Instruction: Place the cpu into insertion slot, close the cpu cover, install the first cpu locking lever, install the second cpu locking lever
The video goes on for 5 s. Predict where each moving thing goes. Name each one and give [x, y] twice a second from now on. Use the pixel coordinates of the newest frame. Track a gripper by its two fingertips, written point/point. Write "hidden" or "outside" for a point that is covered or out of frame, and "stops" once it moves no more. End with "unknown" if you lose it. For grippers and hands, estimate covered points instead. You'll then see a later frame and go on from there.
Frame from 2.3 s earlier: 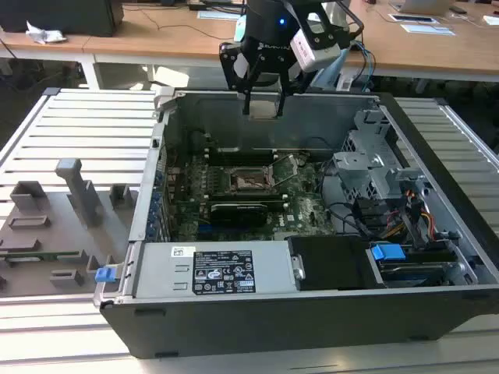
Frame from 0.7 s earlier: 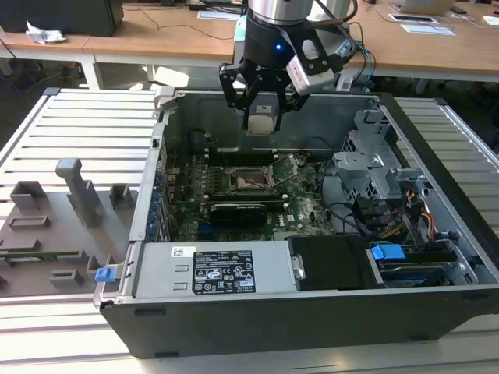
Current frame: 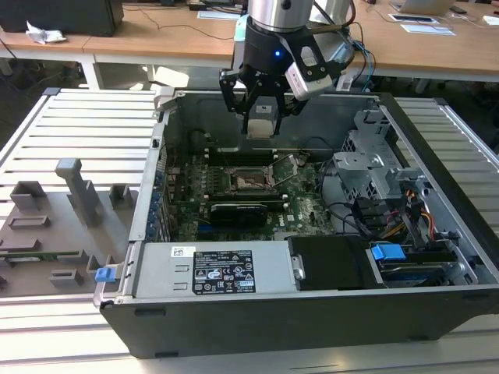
silver square CPU: [260, 129] [260, 132] [260, 135] [259, 138] [259, 141] [258, 145] [258, 150] [258, 153] [257, 155] stops
gripper: [274, 133]/[247, 132] [273, 136]/[247, 135] [273, 138]/[247, 138] [272, 141]/[247, 140] [272, 144]/[246, 144] [271, 148]/[246, 147] [271, 152]/[246, 151] [270, 155]/[246, 154] [270, 158]/[245, 157] stops

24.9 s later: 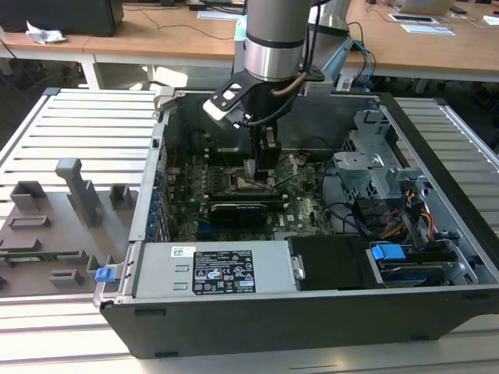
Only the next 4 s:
silver square CPU: [257, 169] [256, 166] [256, 162] [255, 159] [255, 156] [255, 159] [255, 159] [255, 161] [254, 164]
gripper: [261, 179]/[257, 162] [260, 176]/[257, 159] [260, 173]/[256, 156] [259, 167]/[256, 151] [259, 166]/[255, 150] [258, 168]/[255, 152] [258, 170]/[255, 154] [258, 171]/[255, 155] [257, 174]/[254, 158]

